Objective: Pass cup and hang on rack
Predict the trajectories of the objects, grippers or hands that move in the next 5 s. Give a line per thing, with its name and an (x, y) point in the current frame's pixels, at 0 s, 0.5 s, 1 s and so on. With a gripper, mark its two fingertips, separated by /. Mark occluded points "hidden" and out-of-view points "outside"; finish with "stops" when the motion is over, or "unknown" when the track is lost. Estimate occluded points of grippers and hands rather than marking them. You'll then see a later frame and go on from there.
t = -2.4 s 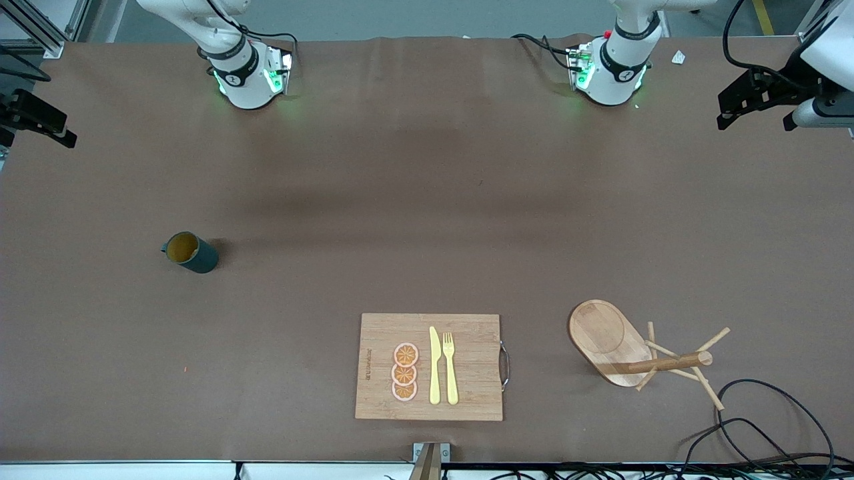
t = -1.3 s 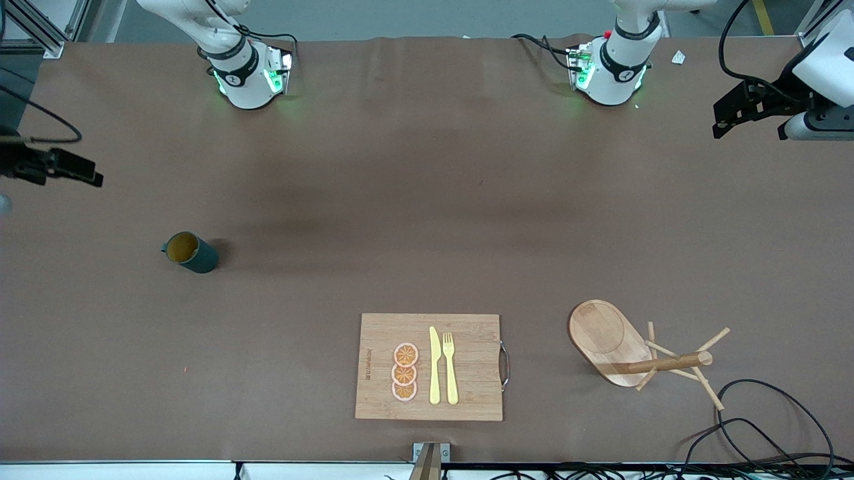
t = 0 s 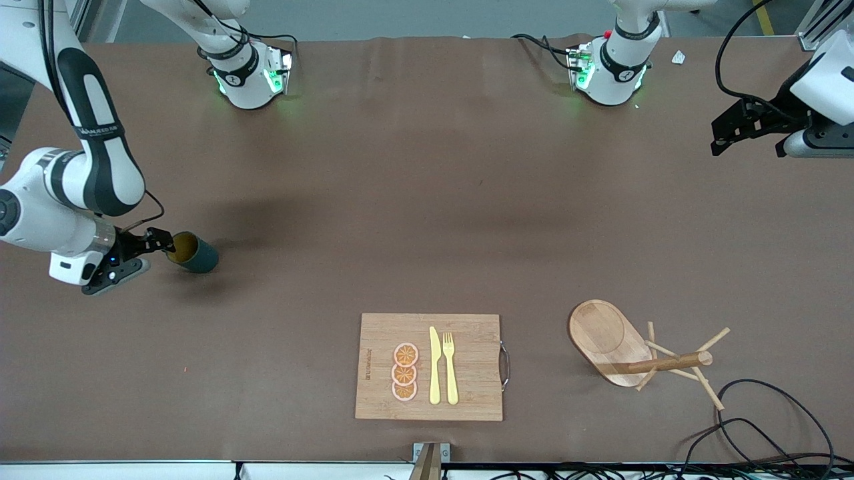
dark teal mug: (191, 252) (193, 251) (196, 251) (230, 244) (305, 229) (379, 216) (408, 216) (427, 218) stops
robot's left gripper: (715, 152)/(774, 153) (719, 153)/(779, 153) (725, 154)/(784, 154) (758, 151)/(819, 148) (753, 151)/(814, 148) (719, 157)/(779, 158) (712, 161)/(771, 162) (711, 163)/(769, 164) (699, 164)/(756, 165) (667, 179)/(721, 174) (603, 194)/(651, 179)
robot's right gripper: (136, 266)/(170, 249) (159, 264)/(182, 251) (175, 258)/(176, 257) (193, 251)/(194, 251) (283, 232)/(285, 231) (360, 213)/(362, 213) (402, 214)/(404, 214) (414, 215)/(415, 215) (408, 220)/(420, 221) (380, 215)/(417, 215) (266, 224)/(310, 222)

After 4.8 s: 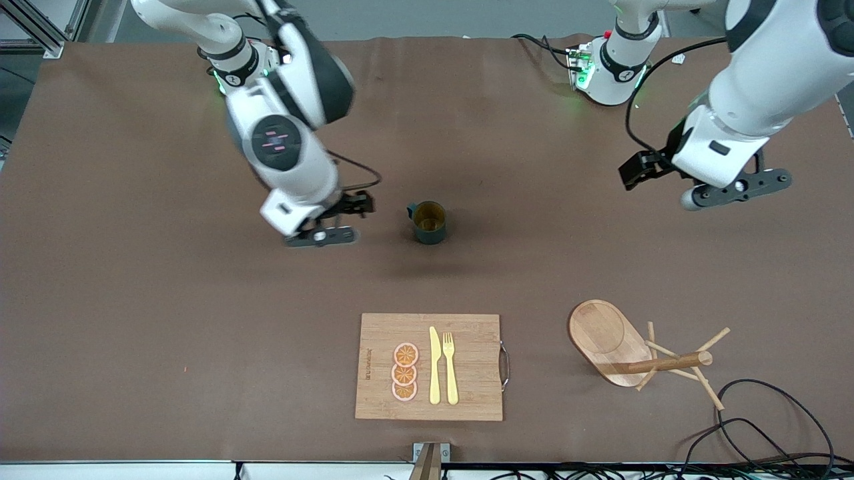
dark teal mug: (427, 221) (427, 221) (427, 221) (427, 221) (427, 221) (427, 221) (427, 222) (427, 223) (428, 226) (428, 228) (462, 242)
robot's left gripper: (629, 185)/(680, 174) (551, 206)/(595, 187) (474, 207)/(513, 186) (409, 192)/(441, 170) (391, 197)/(419, 176) (399, 218)/(422, 199) (404, 227)/(424, 210) (411, 224)/(424, 213) (415, 221)/(420, 216) (413, 222)/(419, 217) (435, 233)/(442, 226)
robot's right gripper: (322, 217)/(364, 213) (194, 234)/(239, 233) (96, 217)/(144, 218) (58, 196)/(108, 199) (56, 197)/(106, 200) (58, 214)/(107, 219) (63, 214)/(113, 216) (53, 202)/(105, 204) (43, 198)/(96, 201) (36, 163)/(92, 165) (44, 156)/(99, 157)

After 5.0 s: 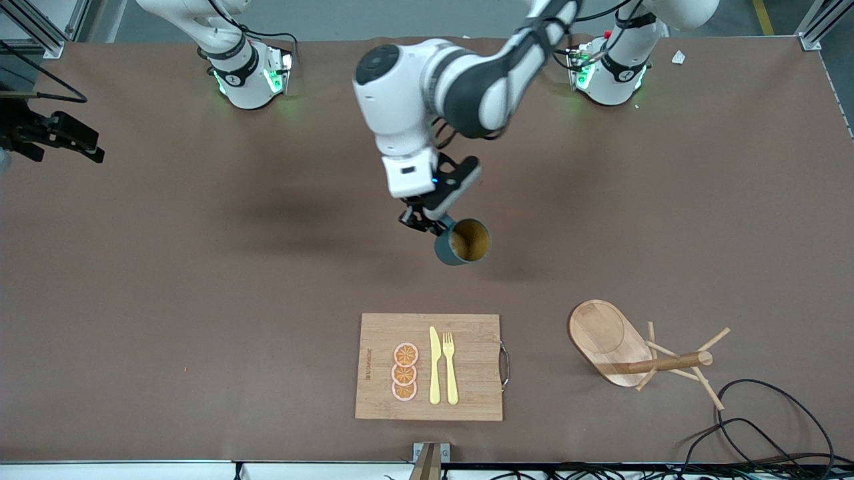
dark teal mug: (462, 241) (518, 266) (568, 290) (610, 311) (615, 327) (615, 335) (627, 341) (634, 343) (642, 342) (649, 341) (651, 342)
robot's left gripper: (435, 232)/(441, 226) (490, 251)/(496, 243) (553, 286)/(556, 276) (594, 303)/(595, 292) (606, 319)/(606, 308) (609, 329)/(608, 318) (629, 336)/(627, 325) (634, 339)/(632, 328) (646, 336)/(643, 325) (654, 334)/(651, 324) (654, 334)/(652, 324)
robot's right gripper: (44, 156)/(99, 157) (41, 159)/(97, 160) (41, 165)/(97, 166) (42, 167)/(98, 168) (38, 167)/(93, 169) (34, 167)/(90, 169) (32, 170)/(87, 172) (17, 164)/(73, 169) (5, 155)/(61, 161) outside/(52, 156) (3, 173)/(61, 177)

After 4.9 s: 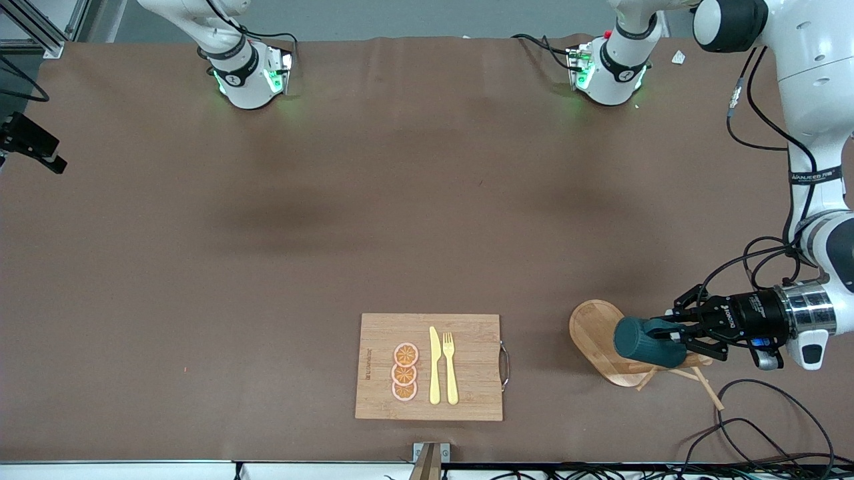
robot's left gripper: (655, 334)/(652, 324) (653, 334)/(650, 324) (656, 337)/(652, 323) (674, 352)/(661, 307) (694, 312)/(683, 269) (658, 267)/(671, 235) (642, 237)/(686, 221) (682, 209)/(738, 203) (712, 167)/(772, 165) (696, 154)/(755, 152) (708, 150)/(765, 148)
robot's right gripper: (2, 166)/(61, 169) (6, 182)/(64, 186) (15, 184)/(73, 187) (17, 196)/(74, 198) (36, 191)/(92, 193) (9, 194)/(67, 199) (21, 197)/(78, 201) (23, 187)/(78, 192) (31, 184)/(86, 187) (58, 175)/(112, 176) (53, 163)/(107, 164)

